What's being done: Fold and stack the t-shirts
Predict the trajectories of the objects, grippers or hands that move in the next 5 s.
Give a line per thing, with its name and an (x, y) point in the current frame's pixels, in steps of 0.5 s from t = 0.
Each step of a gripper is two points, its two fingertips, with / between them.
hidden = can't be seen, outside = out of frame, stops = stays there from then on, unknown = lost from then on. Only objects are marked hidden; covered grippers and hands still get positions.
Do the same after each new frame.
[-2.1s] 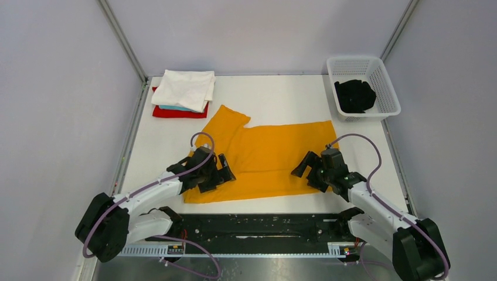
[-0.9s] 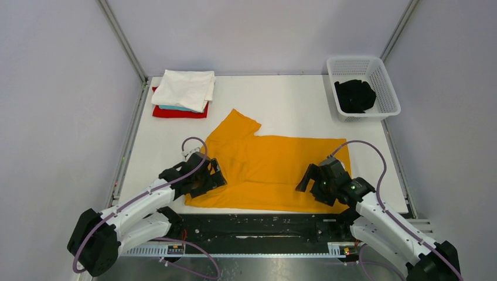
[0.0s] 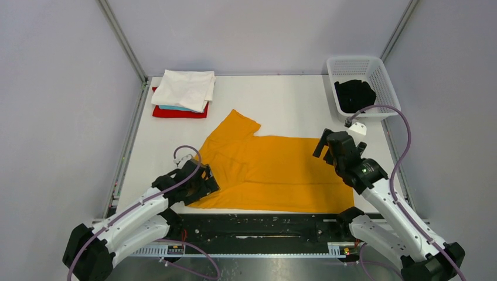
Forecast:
robot's left gripper: (199, 198)/(218, 188) (196, 197)/(216, 187) (217, 109)/(238, 103) (227, 107)/(246, 104) (229, 113)/(241, 111) (233, 114)/(233, 114) (233, 119)/(233, 119) stops
robot's right gripper: (319, 147)/(342, 156) (319, 141)/(341, 149) (317, 132)/(340, 136) (316, 135)/(339, 139) (315, 139)/(338, 142) (325, 136)/(348, 143) (336, 132)/(357, 137) (328, 141)/(347, 140) (328, 142)/(346, 140) (327, 151)/(341, 144) (334, 146)/(346, 135)

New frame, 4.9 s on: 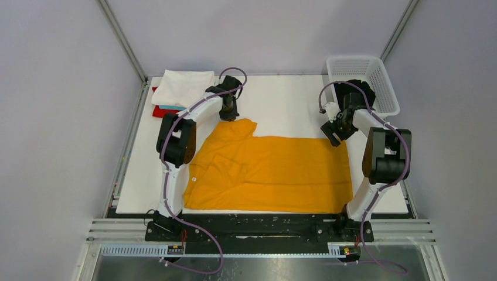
black t-shirt: (355, 95) (355, 95) (355, 95) (355, 95) (357, 94) (359, 93) (359, 93) (360, 97) (360, 105) stops
robot's left gripper: (232, 119)/(232, 119) (230, 119)/(230, 119) (229, 119)/(229, 119) (228, 117)/(228, 117) (227, 117)/(227, 117) (226, 118)/(226, 118) (222, 117)/(222, 117) (221, 115)/(221, 115) (219, 114)/(219, 114) (217, 115)/(217, 115) (207, 114)/(207, 114)
robot's right gripper: (333, 145)/(345, 135) (337, 152)/(345, 142) (337, 148)/(346, 139) (334, 152)/(342, 143) (336, 139)/(351, 137) (330, 134)/(345, 137) (329, 133)/(344, 134) (315, 132)/(336, 134) (304, 127)/(321, 133) (308, 115)/(324, 120) (313, 130)/(333, 135)

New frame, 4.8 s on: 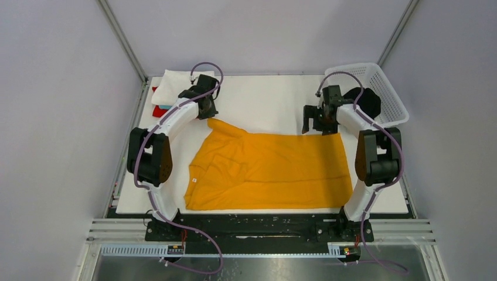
robot's left gripper: (209, 115)/(209, 115) (207, 115)/(207, 115) (207, 115)/(207, 115) (205, 111)/(205, 111) (206, 111)/(206, 111) (209, 112)/(209, 112) (210, 112)/(210, 112) (211, 110)/(211, 110) (211, 111)/(211, 111) (216, 121)/(216, 121) (218, 121)/(218, 121)
robot's right gripper: (303, 132)/(323, 134) (318, 118)/(338, 125) (316, 110)/(335, 117) (319, 76)/(340, 73) (317, 120)/(325, 103) (323, 134)/(328, 120) (328, 136)/(331, 126) (326, 133)/(326, 130) (328, 131)/(328, 131) (333, 131)/(333, 131) (328, 130)/(329, 120)

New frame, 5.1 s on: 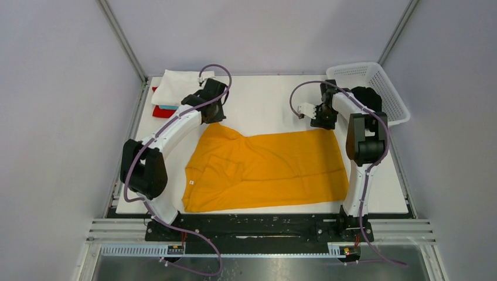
orange t-shirt: (265, 168) (265, 168) (264, 165) (266, 163) (266, 164) (266, 165) (271, 169) (270, 176) (269, 176) (270, 175) (277, 171)
robot's left gripper: (218, 119)/(218, 119) (219, 117)/(219, 117) (220, 114)/(220, 114) (220, 114)/(220, 114) (220, 111)/(220, 111) (223, 123)/(223, 123) (221, 145)/(221, 145) (215, 167)/(215, 167) (211, 182)/(213, 181) (205, 180)/(227, 176) (227, 177)/(246, 169)
robot's right gripper: (328, 130)/(329, 120) (329, 141)/(328, 133) (326, 136)/(327, 127) (330, 132)/(329, 123) (327, 128)/(327, 128) (327, 131)/(327, 131) (329, 139)/(329, 139) (333, 148)/(333, 148) (337, 157)/(336, 150) (332, 141)/(334, 118) (312, 92)/(334, 95)

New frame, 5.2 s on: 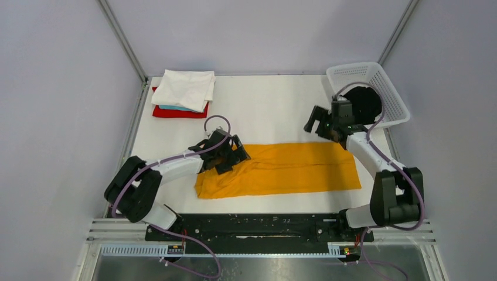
orange t-shirt: (280, 169) (283, 157) (280, 154) (272, 152) (267, 151) (266, 150) stops
robot's left gripper: (233, 168)/(250, 158) (249, 133)/(263, 121) (281, 99)/(290, 87) (269, 89)/(277, 76) (263, 91)/(277, 82) (247, 185)/(264, 189) (248, 218)/(259, 220) (257, 221)/(261, 222) (259, 219)/(259, 219) (256, 206)/(258, 206) (253, 218)/(261, 219)
robot's right gripper: (305, 127)/(323, 135) (294, 153)/(312, 162) (252, 192)/(269, 189) (263, 178)/(283, 178) (283, 179)/(305, 182) (293, 189)/(313, 193) (291, 195)/(308, 199) (292, 199)/(306, 203) (303, 207)/(303, 207) (294, 187)/(294, 187) (296, 195)/(296, 195)

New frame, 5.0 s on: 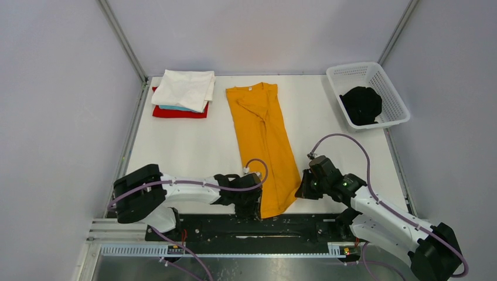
orange t-shirt: (264, 147) (264, 143) (262, 129) (260, 125) (260, 124) (260, 124) (260, 125) (261, 133) (263, 153) (263, 146) (264, 142)
robot's left gripper: (254, 218)/(261, 219) (258, 200)/(258, 200) (249, 152)/(249, 152) (244, 136)/(244, 136) (233, 133)/(250, 126) (236, 165)/(251, 161) (246, 166)/(250, 165) (246, 170)/(246, 170) (245, 201)/(245, 201) (238, 157)/(238, 157) (236, 128)/(236, 128)
robot's right gripper: (296, 195)/(296, 195) (296, 187)/(296, 187) (285, 137)/(285, 137) (278, 119)/(278, 119) (268, 113)/(285, 118) (286, 148)/(302, 153) (289, 155)/(294, 157) (291, 162)/(291, 162) (294, 197)/(294, 197) (289, 161)/(289, 161) (288, 126)/(288, 126)

